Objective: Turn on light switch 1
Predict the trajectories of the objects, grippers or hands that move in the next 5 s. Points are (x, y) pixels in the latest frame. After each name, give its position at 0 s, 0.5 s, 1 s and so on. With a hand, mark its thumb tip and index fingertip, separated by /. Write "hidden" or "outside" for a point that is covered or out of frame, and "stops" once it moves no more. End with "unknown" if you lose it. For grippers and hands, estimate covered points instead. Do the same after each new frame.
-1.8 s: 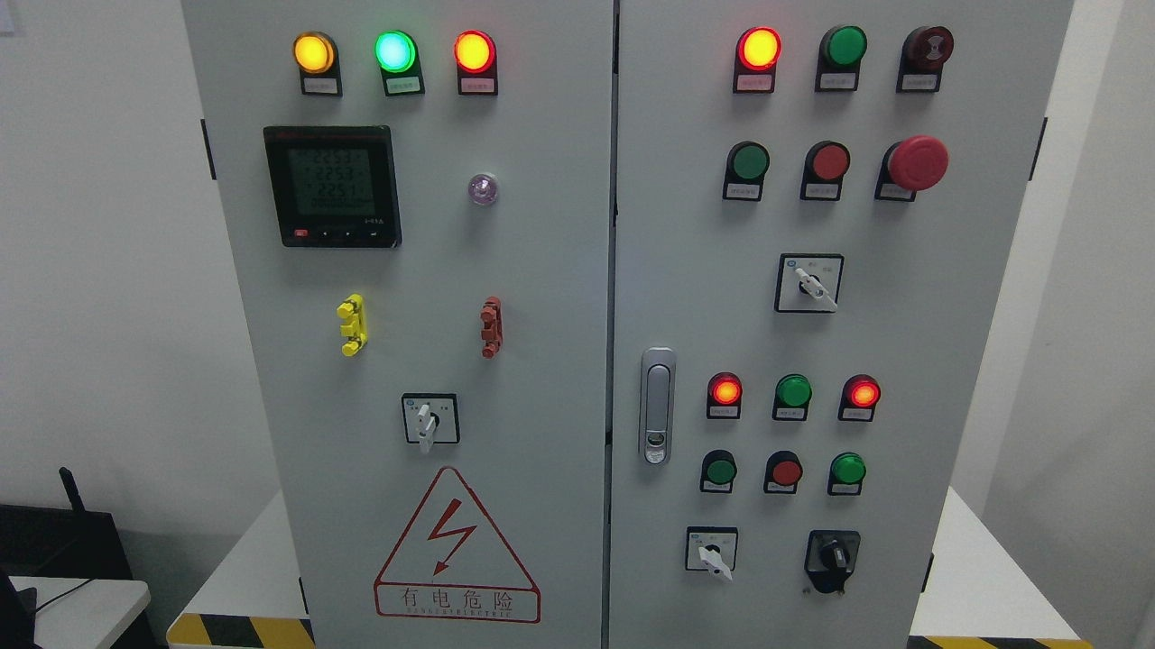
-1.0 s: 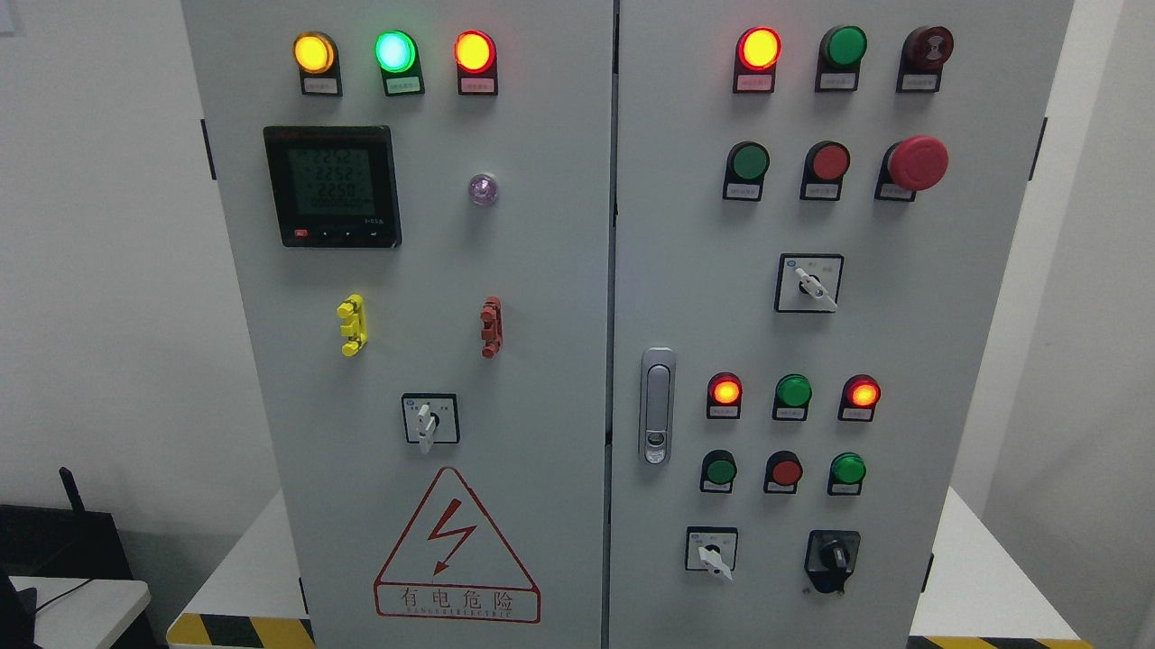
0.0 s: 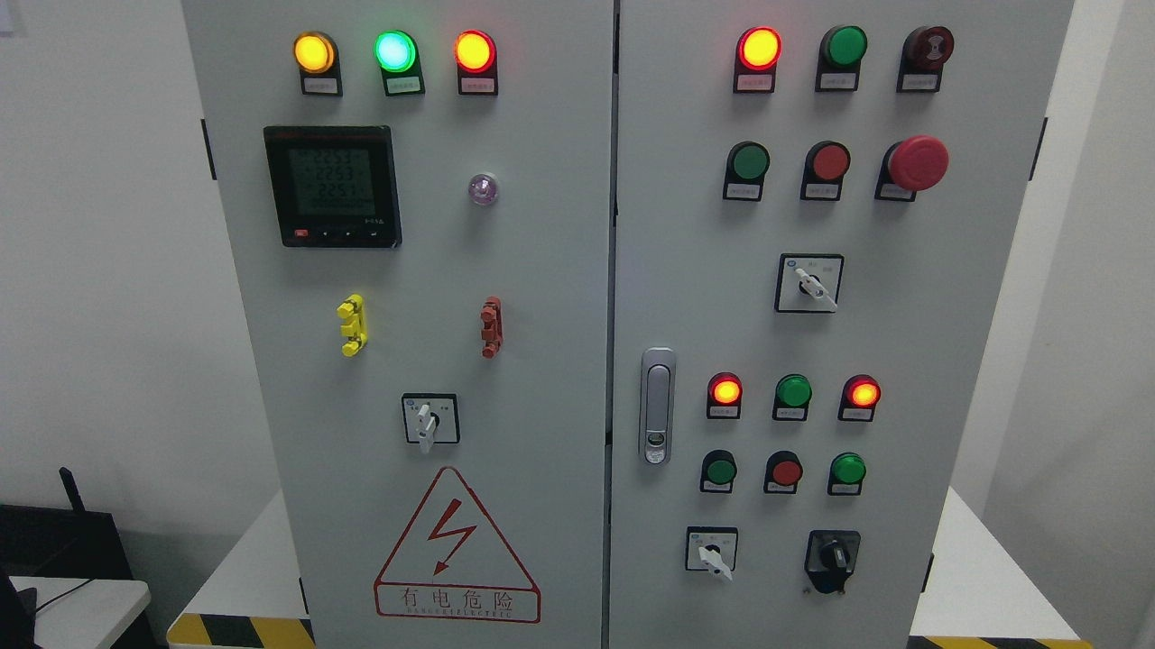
gray robot hand: outside outside outside outside outside outside outside outside outside (331, 610)/(325, 595) (380, 576)/(369, 569)

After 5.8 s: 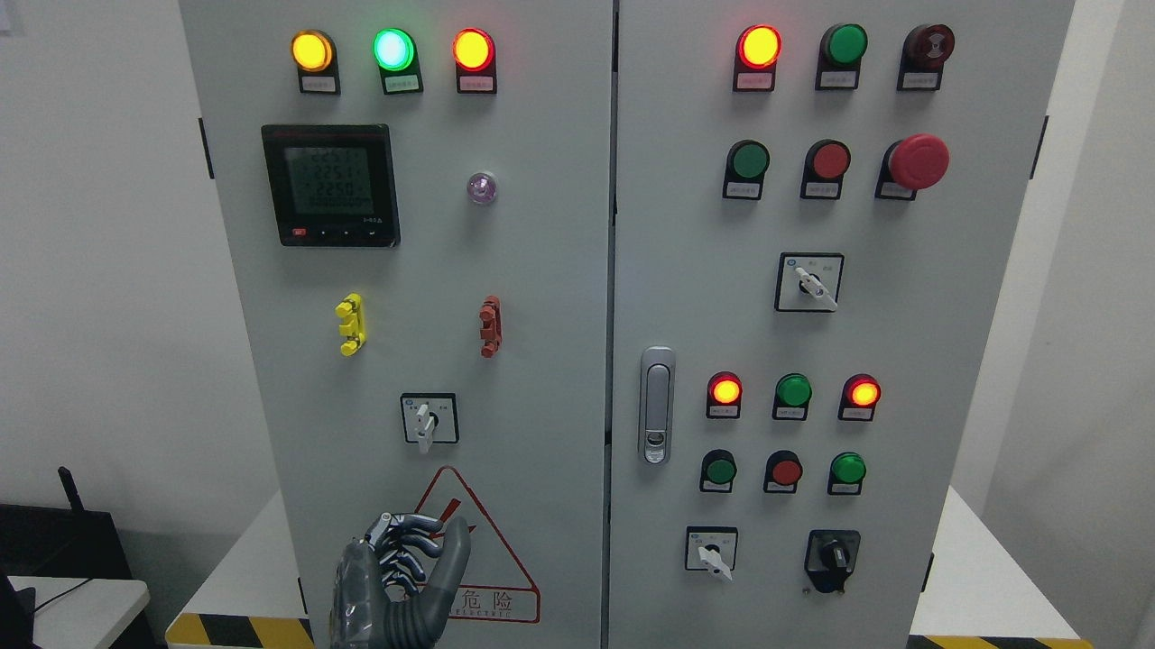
gray robot hand: (458, 521)/(440, 526) (449, 497)/(428, 503) (442, 479)/(418, 484) (440, 465)/(405, 464) (436, 448)/(401, 448) (435, 432)/(404, 435) (434, 427)/(408, 432) (433, 427)/(410, 434) stops

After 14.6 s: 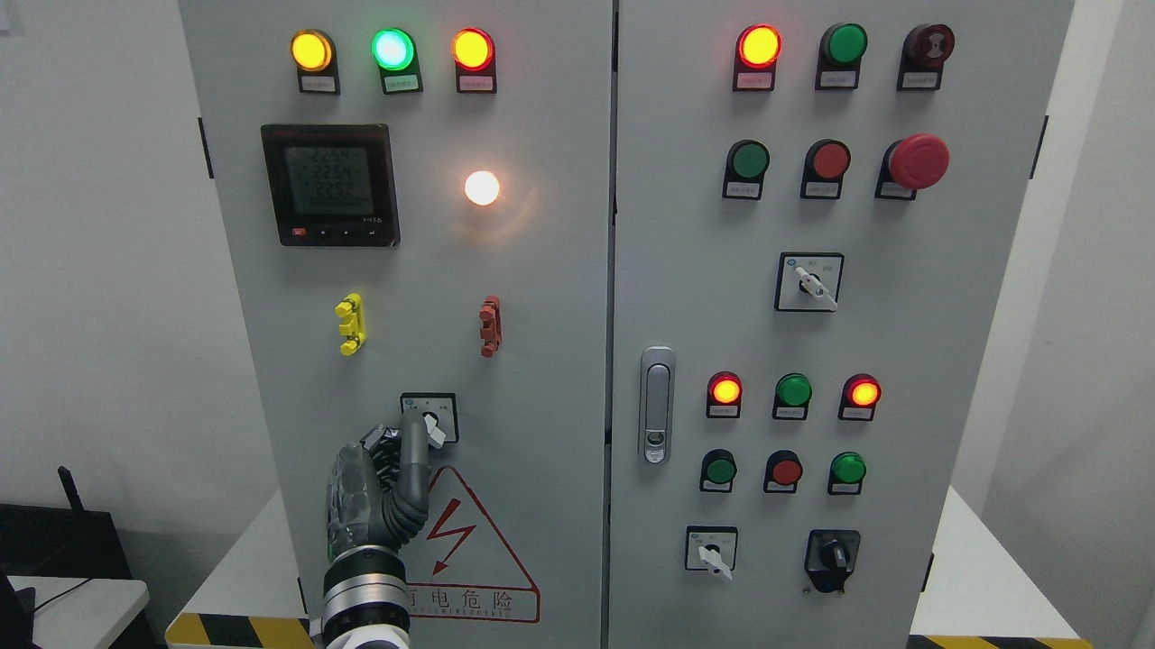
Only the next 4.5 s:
gray robot hand: (413, 411)/(410, 436) (421, 410)/(415, 436) (420, 418)/(411, 445) (406, 451)/(394, 474) (374, 551)/(365, 557) (343, 647)/(345, 642) outside outside outside outside

